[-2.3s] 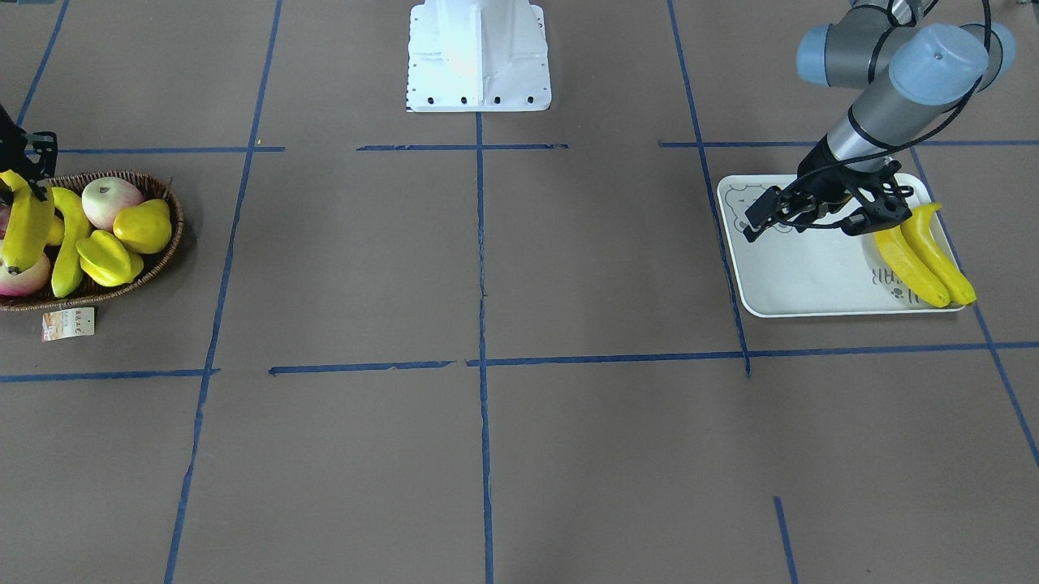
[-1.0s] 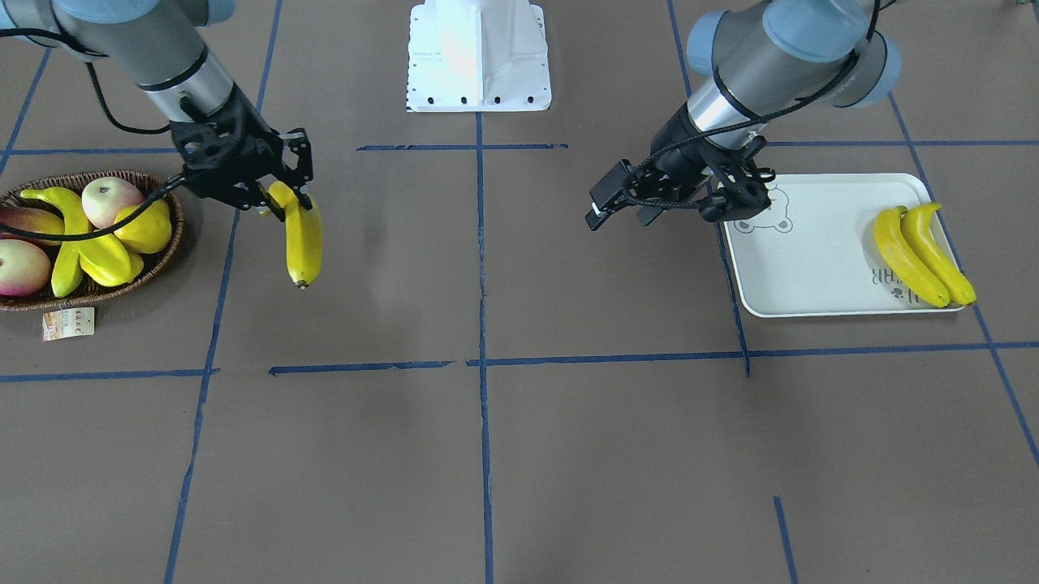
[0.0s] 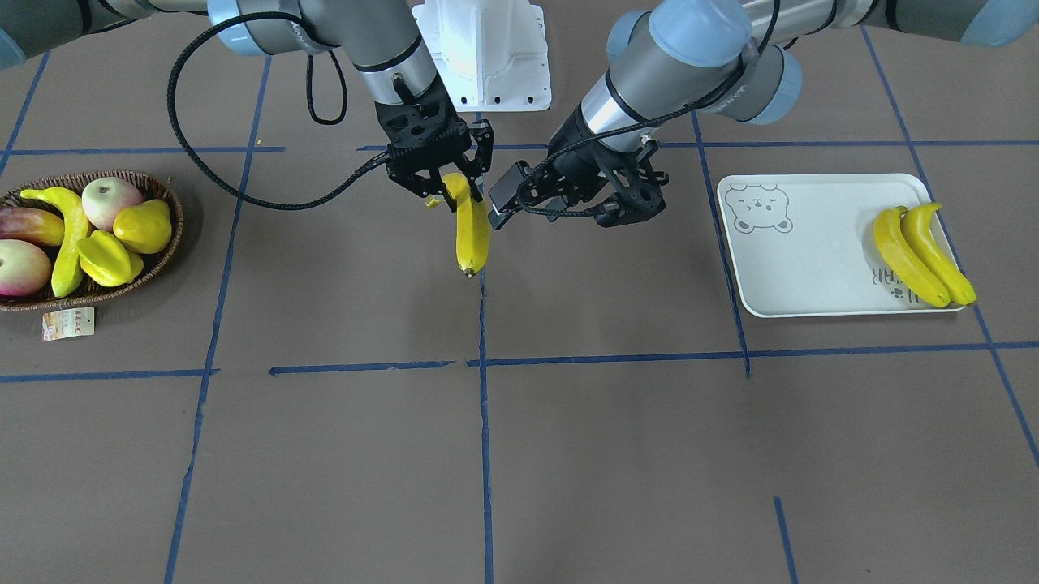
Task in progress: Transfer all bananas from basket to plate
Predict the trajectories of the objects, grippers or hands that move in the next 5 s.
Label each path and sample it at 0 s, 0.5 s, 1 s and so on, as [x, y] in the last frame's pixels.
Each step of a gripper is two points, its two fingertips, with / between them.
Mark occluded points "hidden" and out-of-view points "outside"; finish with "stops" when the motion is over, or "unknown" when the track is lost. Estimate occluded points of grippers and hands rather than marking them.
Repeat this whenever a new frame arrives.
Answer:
golden yellow banana: [469, 224] [478, 218] [488, 212] [495, 209] [494, 214] [492, 220] [560, 225] [665, 230] [763, 232] [810, 218] [857, 203]
robot's left gripper: [546, 217]/[495, 224] [530, 220]/[479, 225] [527, 222]/[478, 229] [514, 223]/[480, 227] [506, 219]/[480, 222] [512, 224]/[490, 226] [573, 243]/[553, 247] [713, 248]/[695, 253] [831, 240]/[814, 245] [871, 236]/[855, 241] [923, 231]/[901, 235]
robot's right gripper: [478, 199]/[456, 207] [498, 185]/[477, 195] [502, 181]/[482, 190] [503, 179]/[482, 188] [507, 176]/[480, 189] [517, 158]/[458, 186] [483, 150]/[424, 179] [414, 180]/[353, 202] [321, 205]/[252, 221] [240, 211]/[167, 228] [227, 209]/[152, 227]

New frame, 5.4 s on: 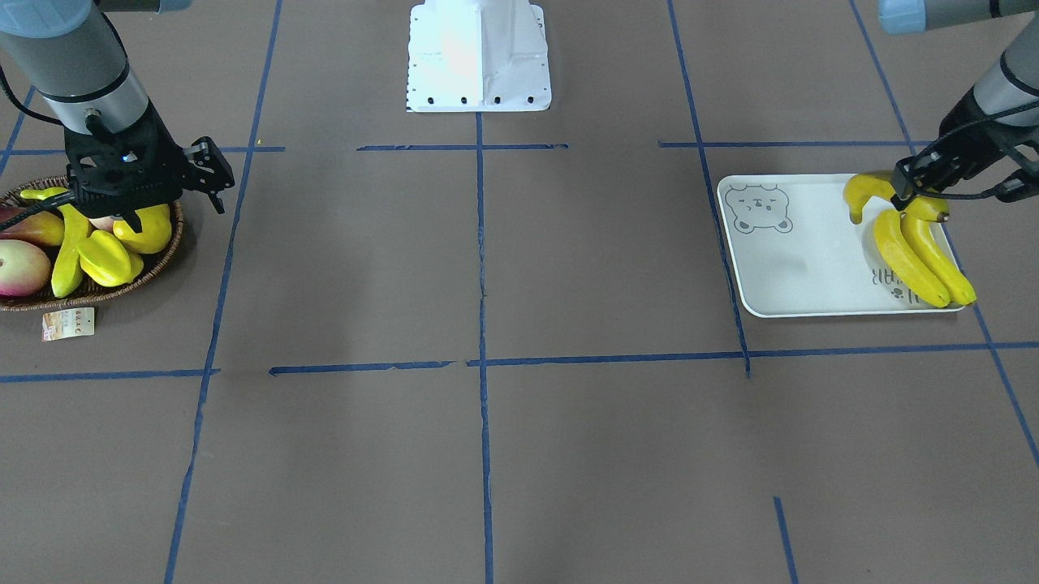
golden yellow banana: [890, 193] [893, 210] [895, 228] [895, 243] [877, 250] [858, 257] stops
robot's left gripper: [923, 199]/[898, 206] [903, 189]/[876, 197] [888, 202]/[861, 210] [899, 220]/[871, 229] [955, 230]/[891, 242] [920, 237]/[850, 243] [831, 223]/[765, 227] [799, 218]/[736, 223] [797, 217]/[734, 223] [789, 215]/[727, 221] [787, 214]/[725, 220]
robot's right gripper: [220, 209]/[146, 227] [215, 210]/[140, 229] [214, 211]/[140, 229] [215, 211]/[140, 229] [214, 211]/[139, 230] [187, 204]/[110, 221] [104, 167]/[23, 185] [74, 171]/outside [88, 169]/[31, 199] [81, 167]/[37, 198] [87, 173]/[51, 202]

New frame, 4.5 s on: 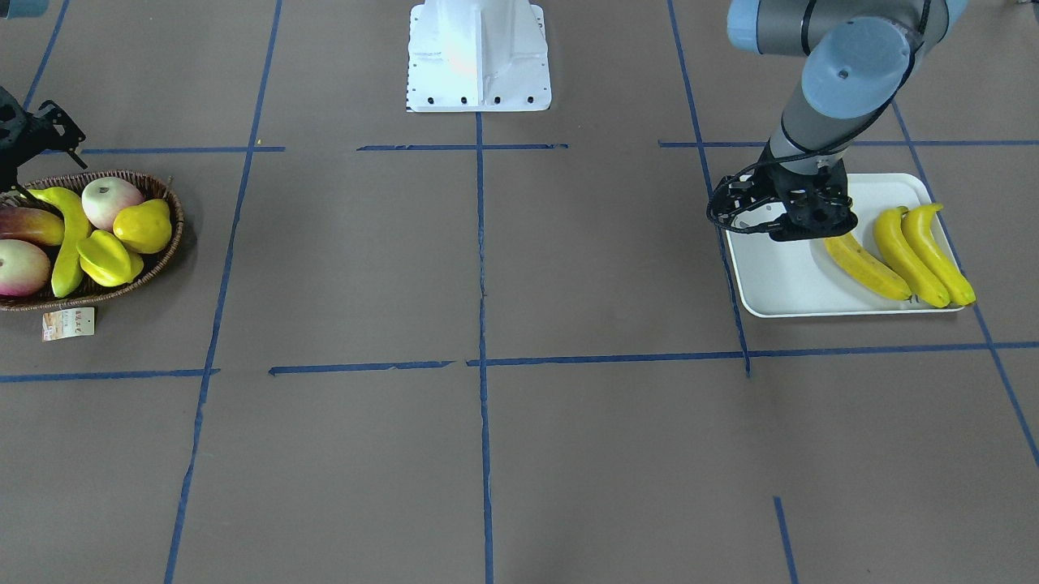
greenish-yellow banana: [70, 237] [70, 237] [70, 237] [72, 237] [74, 237] [76, 237] [58, 235] [49, 238] [77, 256] [127, 265] [237, 250]
robot's left gripper: [789, 215]/[727, 221] [787, 214]/[725, 220] [787, 214]/[725, 220] [787, 214]/[725, 220] [787, 214]/[725, 220] [787, 214]/[725, 221] [787, 214]/[725, 221] [786, 214]/[725, 221] [759, 218]/[697, 221] [682, 215]/[623, 214] [626, 219]/[570, 211]
robot's right gripper: [81, 167]/[37, 198] [87, 174]/[51, 202] [93, 185]/[58, 212] [93, 187]/[60, 214] [92, 191]/[63, 215] [89, 197]/[71, 212] [77, 194]/[57, 209] [58, 191]/[36, 205] [87, 207]/[63, 222] [155, 221]/[131, 237] [266, 203]/[245, 219]

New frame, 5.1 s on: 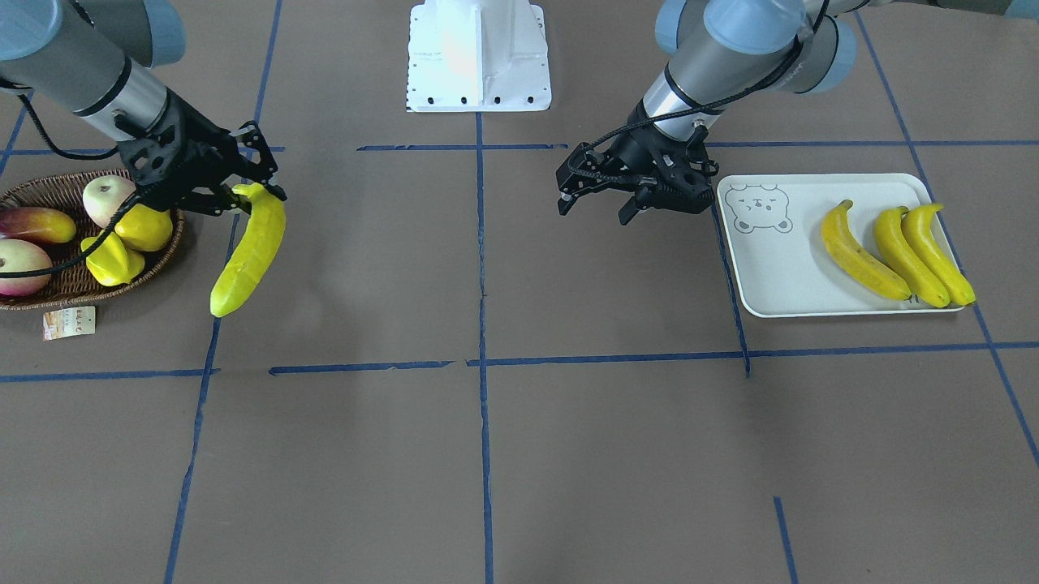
greenish-yellow banana: [253, 248] [329, 233] [404, 219] [449, 210] [457, 207] [466, 205] [471, 207] [477, 209] [527, 217] [599, 229] [668, 238]
robot's left gripper: [620, 220]/[564, 211] [587, 215]/[531, 203] [543, 224]/[488, 211] [512, 219]/[457, 208] [488, 210]/[437, 199] [474, 205]/[431, 196] [462, 205]/[441, 201] [482, 215]/[461, 212] [533, 241]/[513, 241] [610, 264]/[590, 269] [677, 238]/[654, 242]
robot's right gripper: [282, 199]/[262, 215] [384, 181]/[367, 199] [446, 168]/[431, 188] [471, 158]/[456, 178] [479, 152]/[464, 173] [485, 144]/[470, 165] [488, 138]/[465, 167] [479, 129]/[439, 178] [422, 146]/[381, 190] [347, 186]/[300, 220] [276, 219]/[224, 242]

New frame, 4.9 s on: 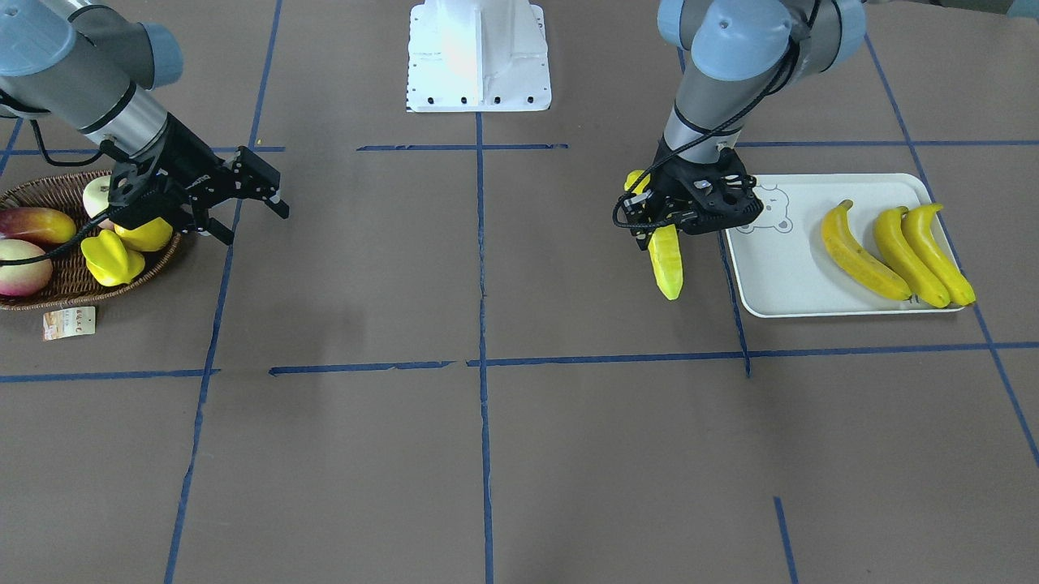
greenish-yellow banana: [661, 238] [714, 233] [782, 238] [854, 260] [823, 255] stops
robot's left gripper: [666, 241]/[643, 245] [749, 227]/[723, 231] [832, 237]/[806, 241] [865, 256]/[840, 262] [836, 250]/[812, 255] [848, 252]/[823, 259] [867, 250]/[815, 260] [896, 248]/[829, 251] [1013, 220]/[940, 210] outside/[1034, 165] outside/[1032, 156]
robot's right gripper: [287, 216]/[236, 240] [214, 228]/[154, 247] [147, 199]/[75, 220] [142, 193]/[69, 215] [142, 193]/[69, 215] [143, 194]/[71, 216] [144, 194]/[72, 217] [133, 196]/[59, 218] [54, 203]/outside outside outside

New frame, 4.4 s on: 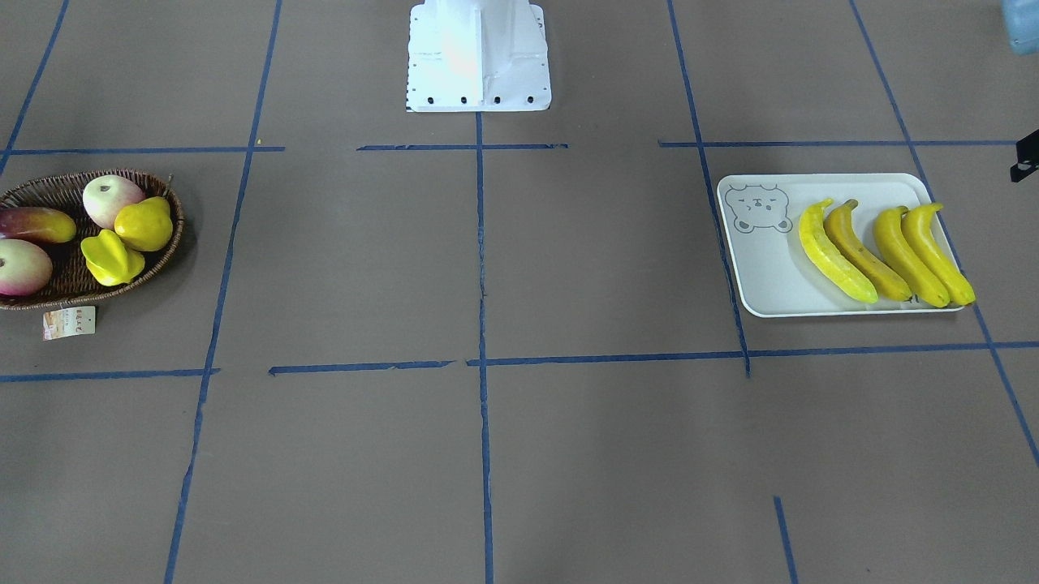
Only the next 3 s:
robot's left gripper: outside/[1021, 174] outside/[1034, 156] outside/[1032, 161] stops

